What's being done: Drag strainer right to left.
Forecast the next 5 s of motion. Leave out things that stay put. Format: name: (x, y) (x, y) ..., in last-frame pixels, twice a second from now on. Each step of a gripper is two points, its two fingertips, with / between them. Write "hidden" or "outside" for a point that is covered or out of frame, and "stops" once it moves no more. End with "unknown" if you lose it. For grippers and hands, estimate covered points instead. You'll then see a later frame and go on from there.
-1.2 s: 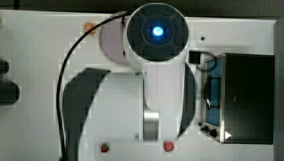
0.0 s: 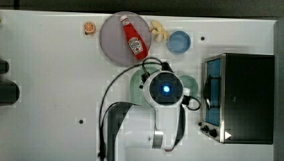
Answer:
green oval strainer: (149, 94) (149, 94) (147, 94) (140, 94) (139, 93) (129, 95) (119, 98) (108, 101) (96, 101) (84, 101) (71, 100)
gripper: (158, 105)/(147, 85) (147, 115)/(144, 96) (137, 101)/(135, 84) (131, 103)/(129, 85) (125, 102)/(122, 85) (118, 107)/(115, 89) (106, 110)/(106, 92) (92, 109)/(92, 91) (79, 112)/(80, 94) (64, 104)/(66, 86) (55, 107)/(56, 88)

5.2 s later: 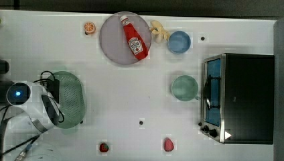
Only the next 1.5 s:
green oval strainer: (66, 100) (55, 101) stops
gripper: (51, 108)/(52, 89) (43, 110)/(44, 92) (63, 109)/(60, 89) (121, 89)/(109, 62)

